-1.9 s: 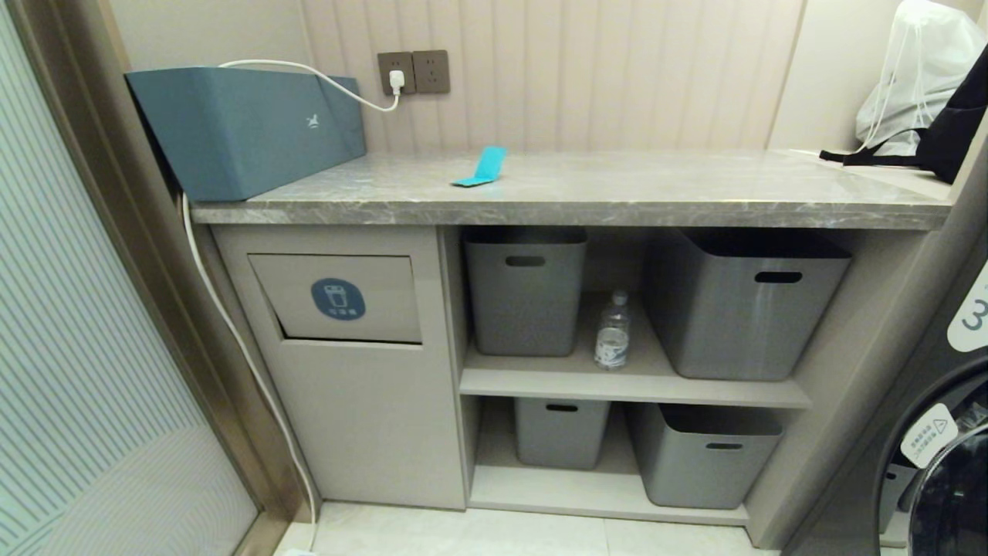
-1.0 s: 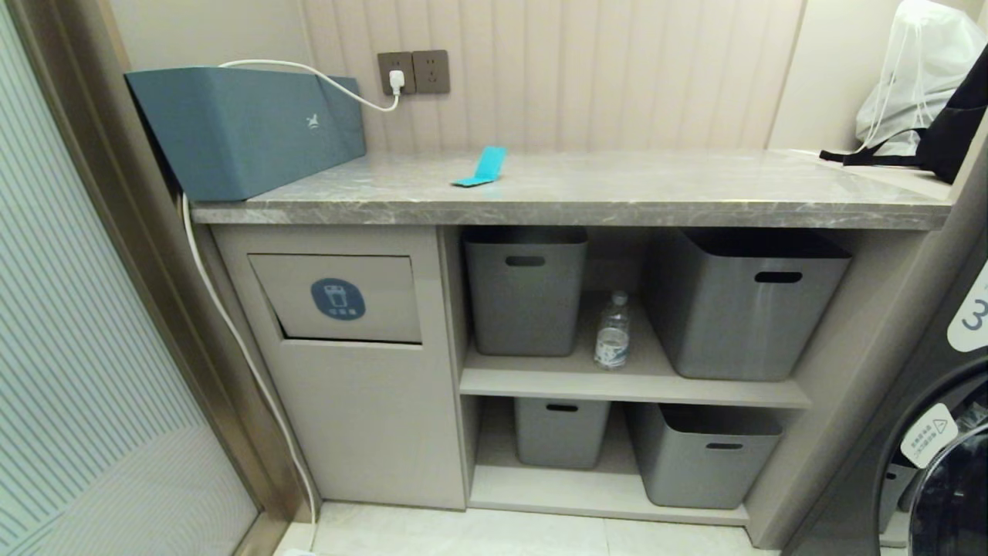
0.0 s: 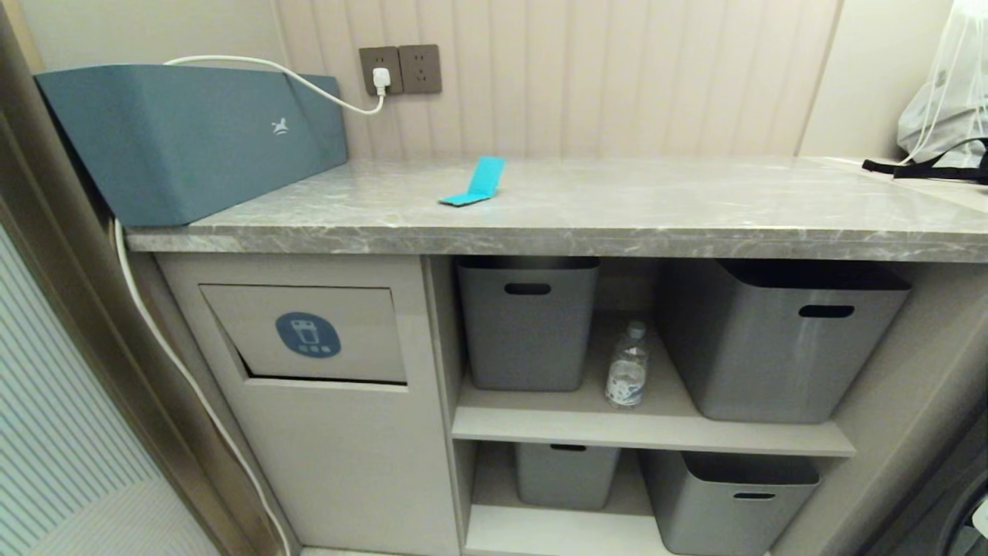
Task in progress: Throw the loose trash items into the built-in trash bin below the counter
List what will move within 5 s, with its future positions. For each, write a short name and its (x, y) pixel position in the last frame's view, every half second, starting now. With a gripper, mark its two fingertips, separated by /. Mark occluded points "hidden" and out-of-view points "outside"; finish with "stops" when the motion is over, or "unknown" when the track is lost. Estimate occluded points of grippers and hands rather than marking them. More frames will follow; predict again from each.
turquoise wrapper: (477, 184) (477, 184) (477, 184) (478, 204) (479, 229) (481, 271) (483, 310) (485, 339) stops
clear plastic bottle: (627, 365) (627, 365) (627, 365) (625, 378) (623, 393) (617, 418) (612, 444) (608, 462) stops
trash bin flap with blue label: (307, 334) (307, 334) (307, 334) (312, 348) (318, 366) (329, 397) (339, 426) (346, 447) stops
robot's left gripper: outside outside outside outside outside outside outside outside outside (276, 224)/(278, 224) (436, 296)/(457, 301)

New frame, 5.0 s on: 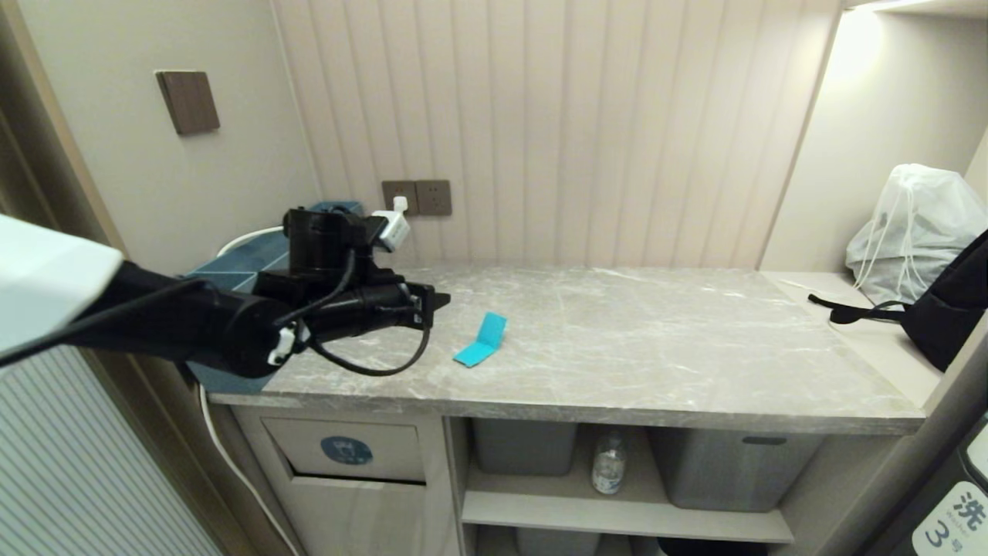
turquoise wrapper: (485, 341) (485, 341) (485, 341) (485, 341) (485, 341) (486, 340) (486, 340) (485, 340) (458, 360) (312, 439) (201, 465)
robot's left gripper: (436, 296)/(457, 301) (457, 284)/(495, 298) (470, 287)/(513, 304) (486, 304)/(530, 324) (490, 310)/(534, 330) (493, 314)/(526, 329) (500, 318)/(520, 327) (500, 315)/(520, 324) (473, 340)/(497, 348) (345, 404)/(376, 409) (203, 432)/(239, 422)

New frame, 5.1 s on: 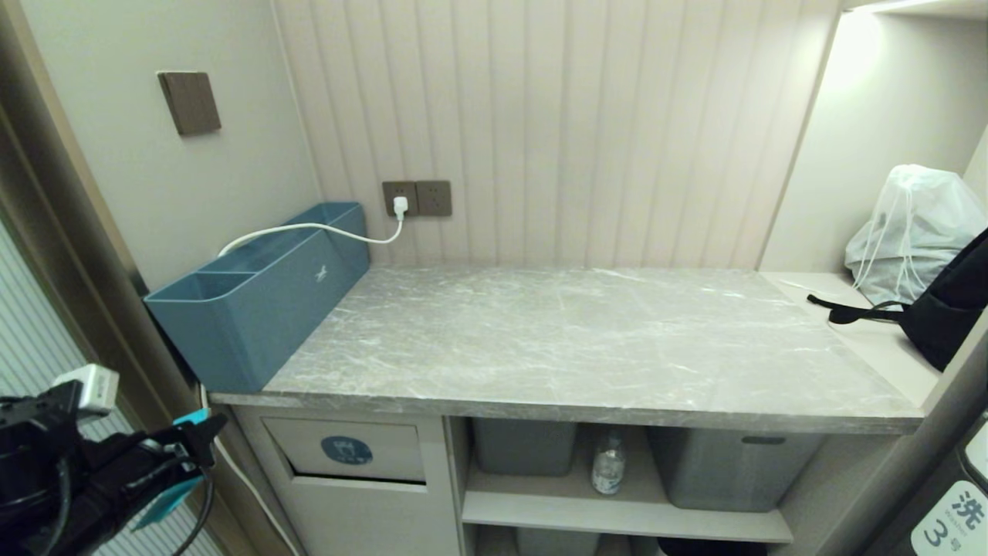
turquoise wrapper: (174, 468) (187, 467) (206, 468) (237, 468) (265, 435) (292, 393) (316, 356) (326, 358) hidden hidden hidden
clear plastic bottle: (608, 463) (611, 450) (615, 428) (621, 401) (624, 385) (626, 371) (628, 360) stops
trash bin flap with blue label: (347, 449) (342, 435) (332, 408) (322, 377) (315, 354) (310, 334) (306, 315) stops
robot's left gripper: (196, 432)/(232, 421) (206, 430)/(240, 419) (222, 434)/(255, 424) (251, 445)/(282, 437) (290, 413)/(317, 408) (312, 353)/(338, 351) (326, 337)/(350, 335) (334, 335)/(357, 333) (328, 333)/(366, 330) (325, 334)/(370, 330) (324, 347)/(376, 340)

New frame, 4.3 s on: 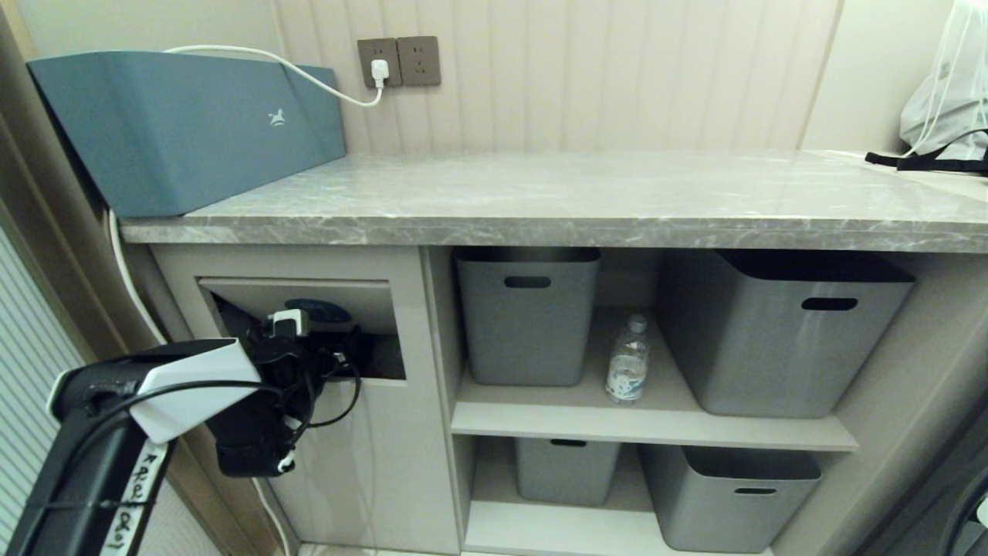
trash bin flap with blue label: (307, 307) (306, 314) (305, 321) stops
robot's left gripper: (326, 333)/(369, 329) (325, 346)/(376, 340) (332, 348)/(365, 345) (435, 402)/(437, 402) (533, 341)/(536, 341) (585, 378)/(587, 379) (613, 339)/(615, 340) (623, 363)/(625, 364) (588, 416)/(589, 417) (478, 478)/(480, 480) (378, 418)/(381, 419)
robot's right gripper: outside outside outside outside outside outside outside outside outside outside (841, 388)/(844, 388)

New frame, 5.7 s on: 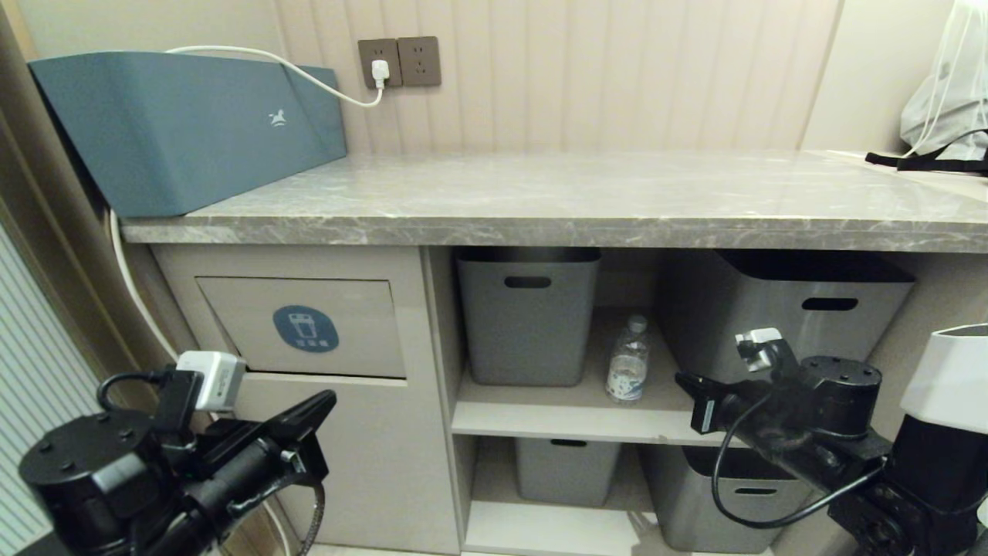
clear plastic bottle: (628, 360) (628, 360) (628, 360) (628, 360) (628, 360) (629, 360) (634, 364) (635, 391) (615, 396) (590, 385) (571, 391)
robot's left gripper: (337, 400)/(340, 400) (340, 405)/(343, 406) (341, 408)/(343, 408) (343, 411)/(346, 411) (342, 415)/(344, 415) (340, 420)/(342, 420) (339, 420)/(341, 420) (386, 422)/(388, 422) (470, 444)/(472, 446) (510, 420)/(543, 453) (534, 408)/(579, 456)
robot's right gripper: (685, 376)/(691, 375) (653, 370)/(690, 367) (630, 357)/(676, 354) (616, 352)/(663, 349) (612, 347)/(660, 345) (618, 340)/(654, 338) (624, 342)/(649, 341) (634, 373)/(660, 375) (598, 366)/(625, 363) (576, 354)/(603, 345) (556, 365)/(583, 353)

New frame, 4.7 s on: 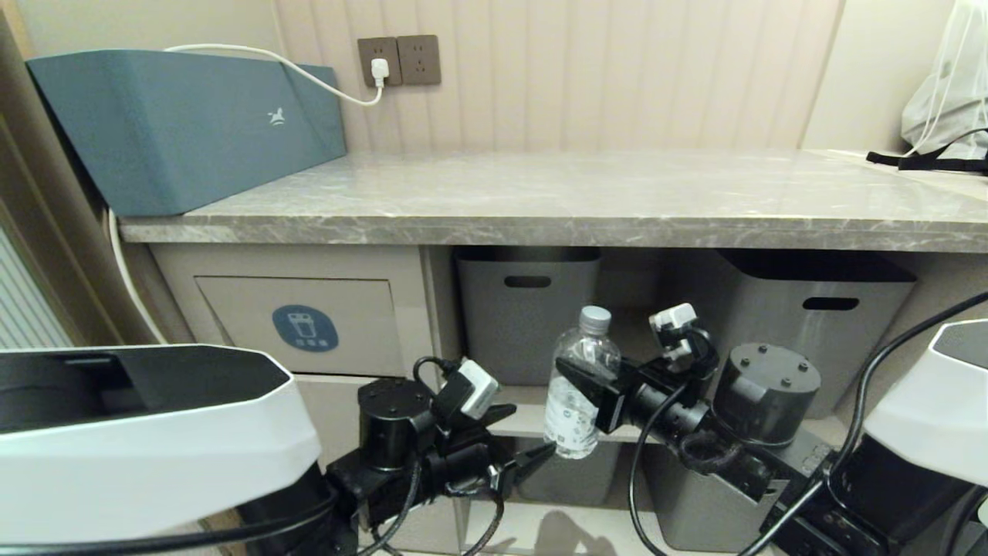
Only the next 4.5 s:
clear plastic bottle: (580, 386) (564, 396) (557, 399) (546, 393) (520, 388) (480, 388) (372, 388) (276, 396) (210, 402) (191, 377)
robot's left gripper: (523, 416)/(562, 459) (542, 404)/(591, 456) (554, 407)/(591, 445) (555, 405)/(586, 435) (532, 394)/(560, 417) (491, 405)/(522, 427) (390, 413)/(425, 412) (302, 423)/(330, 396) (259, 427)/(284, 395) (244, 387)/(251, 352)
robot's right gripper: (569, 357)/(596, 347) (543, 375)/(570, 361) (533, 384)/(561, 368) (533, 393)/(566, 372) (550, 404)/(597, 377) (651, 369)/(655, 368) (787, 390)/(789, 390) (926, 338)/(929, 338) outside outside

